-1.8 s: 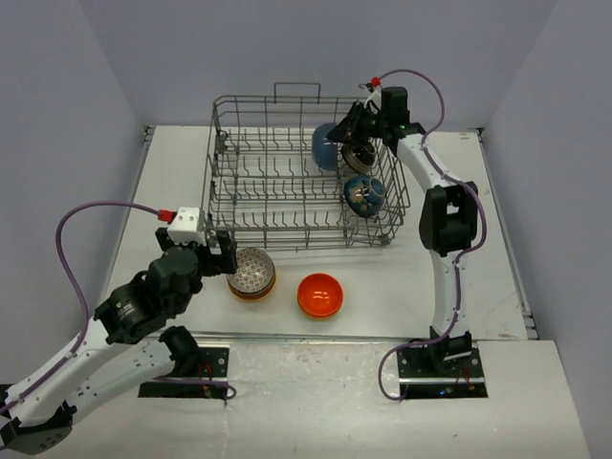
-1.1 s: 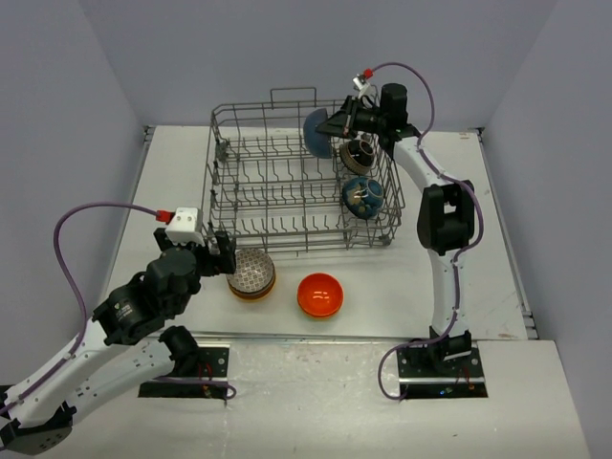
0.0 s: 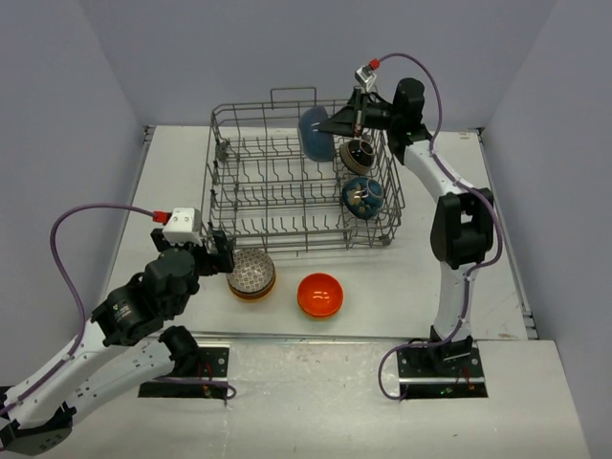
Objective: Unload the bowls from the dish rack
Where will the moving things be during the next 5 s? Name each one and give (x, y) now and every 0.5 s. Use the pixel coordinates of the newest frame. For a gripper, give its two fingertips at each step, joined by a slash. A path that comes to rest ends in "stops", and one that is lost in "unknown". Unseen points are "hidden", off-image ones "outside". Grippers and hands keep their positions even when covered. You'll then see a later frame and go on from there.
plain blue bowl: (317, 134) (343, 133) (374, 220) (396, 266) (400, 291) (397, 297) stops
robot's left gripper: (193, 238)/(232, 240) (191, 238)/(230, 239) (190, 238)/(229, 239) (187, 238)/(226, 238) (187, 238)/(226, 238) (187, 238)/(226, 238) (235, 222)/(271, 223) (320, 194)/(348, 185) (333, 195)/(357, 183) (346, 196)/(364, 185) (350, 197)/(364, 187)
robot's right gripper: (320, 128)/(320, 128) (337, 133)/(337, 133) (360, 230)/(361, 230) (376, 278)/(376, 278) (378, 293)/(379, 293) (360, 297)/(372, 296) (364, 263)/(387, 261) (383, 259)/(416, 256) (387, 262)/(421, 258) stops

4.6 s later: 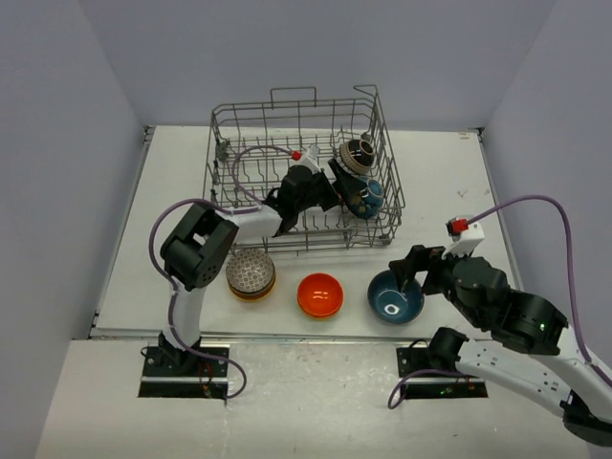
teal floral bowl with tan interior: (362, 197) (364, 196) (367, 193) (367, 192) (369, 191) (370, 190) (370, 188) (368, 191) (365, 183) (356, 166) (360, 196)
robot's left gripper: (347, 197)/(365, 186) (350, 196)/(363, 187) (359, 188)/(367, 182) (369, 182)/(370, 182) (372, 181)/(372, 181) (380, 185)/(382, 184) (381, 187)/(381, 187) (374, 189)/(374, 189) (370, 180)/(371, 180) (364, 169)/(364, 169) (375, 212)/(375, 212)
robot's right gripper: (392, 262)/(427, 257) (389, 262)/(424, 257) (389, 262)/(424, 257) (389, 262)/(424, 256) (389, 263)/(424, 256) (390, 263)/(425, 257) (391, 263)/(426, 257) (391, 263)/(426, 257) (393, 263)/(428, 257) (394, 262)/(429, 256) (392, 226)/(431, 222)

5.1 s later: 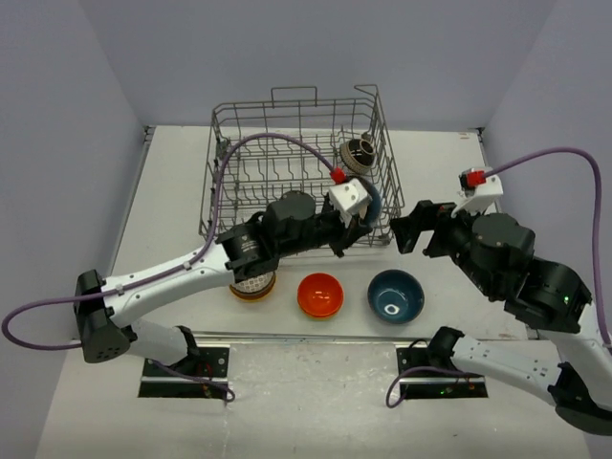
plain blue bowl: (396, 297) (396, 297) (396, 297) (396, 297) (396, 297) (395, 297) (392, 295) (387, 292) (382, 291) stops
teal floral bowl with tan interior: (361, 201) (345, 275) (344, 273) (355, 274) (385, 279) (390, 282) (390, 288) (386, 289) (385, 283) (383, 288) (381, 289)
robot's left gripper: (371, 226)/(371, 226) (353, 310)/(353, 310) (351, 304)/(351, 304) (355, 273)/(361, 312) (311, 224)/(344, 257) (276, 223)/(316, 242) (276, 225)/(315, 244) (280, 223)/(318, 243) stops
robot's right gripper: (393, 219)/(432, 215) (358, 227)/(386, 218) (364, 271)/(373, 266) (379, 270)/(380, 270) (409, 281)/(410, 281) (413, 288)/(414, 288) (410, 298)/(411, 299) (404, 300)/(404, 301) (406, 292)/(407, 292) (405, 297)/(406, 297) (397, 293)/(404, 297)

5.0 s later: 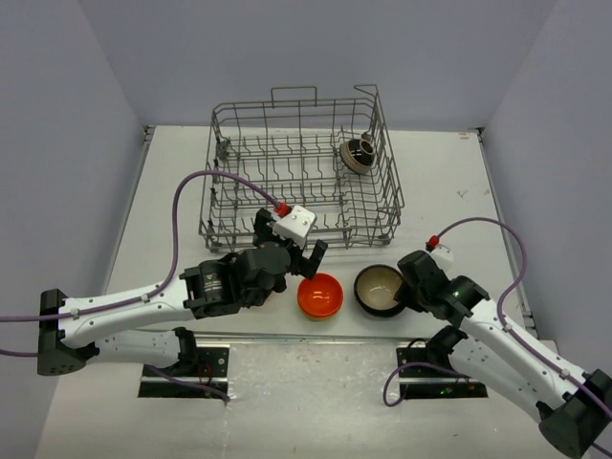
robot's left gripper: (283, 224)/(319, 244) (284, 224)/(320, 243) (288, 192)/(322, 194) (314, 129)/(341, 122) (324, 153)/(346, 146) (336, 159)/(354, 152) (344, 151)/(359, 145) (348, 151)/(361, 144) (352, 152)/(362, 145) (353, 149)/(359, 146) (355, 144)/(358, 142)
robot's right gripper: (397, 294)/(403, 297) (395, 284)/(408, 290) (399, 254)/(423, 265) (401, 251)/(432, 258) (399, 259)/(430, 264) (399, 259)/(430, 264) (396, 261)/(427, 264) (393, 262)/(424, 265) stops

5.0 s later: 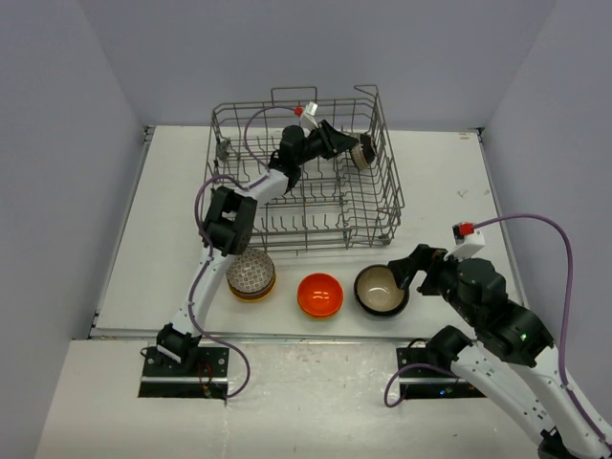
black bowl with patterned rim: (362, 151) (361, 146) (363, 146) (362, 138) (354, 144) (334, 194) (328, 219) (327, 234) (330, 245) (340, 248) (368, 263)
robot's left gripper: (355, 144)/(358, 142) (361, 141)/(361, 141) (363, 144)/(364, 144) (365, 128)/(365, 128) (356, 133)/(356, 133) (343, 206)/(343, 207) (329, 245)/(329, 245) (335, 259)/(335, 259) (337, 259)/(337, 260) (331, 238)/(348, 268) (288, 204)/(324, 222)
robot's right gripper: (391, 262)/(422, 264) (390, 262)/(421, 264) (390, 262)/(421, 264) (392, 262)/(423, 264) (392, 249)/(424, 251) (366, 191)/(399, 189) (343, 213)/(366, 207) (342, 235)/(350, 231) (342, 233)/(343, 233) (357, 236)/(358, 236) (397, 261)/(398, 261)

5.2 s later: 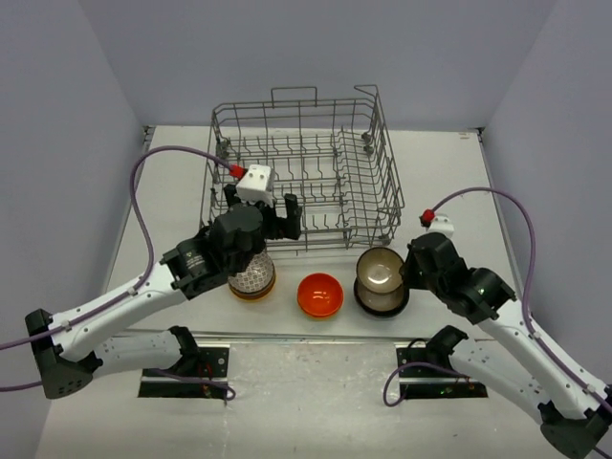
black bowl with patterned rim: (381, 271) (381, 277) (381, 284) (381, 288) stops
robot's left gripper: (262, 200)/(300, 207) (195, 205)/(236, 199) (168, 217)/(211, 209) (179, 219)/(221, 212) (181, 217)/(222, 211) (161, 228)/(202, 218) (137, 233)/(173, 214) (123, 241)/(161, 222) (134, 243)/(171, 227) (135, 241)/(173, 226) unknown
robot's right gripper: (402, 269)/(404, 269) (404, 287)/(405, 287) (397, 284)/(406, 288) (401, 277)/(403, 278) (399, 286)/(399, 286) (392, 285)/(392, 285) (407, 224)/(437, 232) (458, 231)/(499, 243) (454, 236)/(495, 248) (456, 236)/(497, 249) unknown

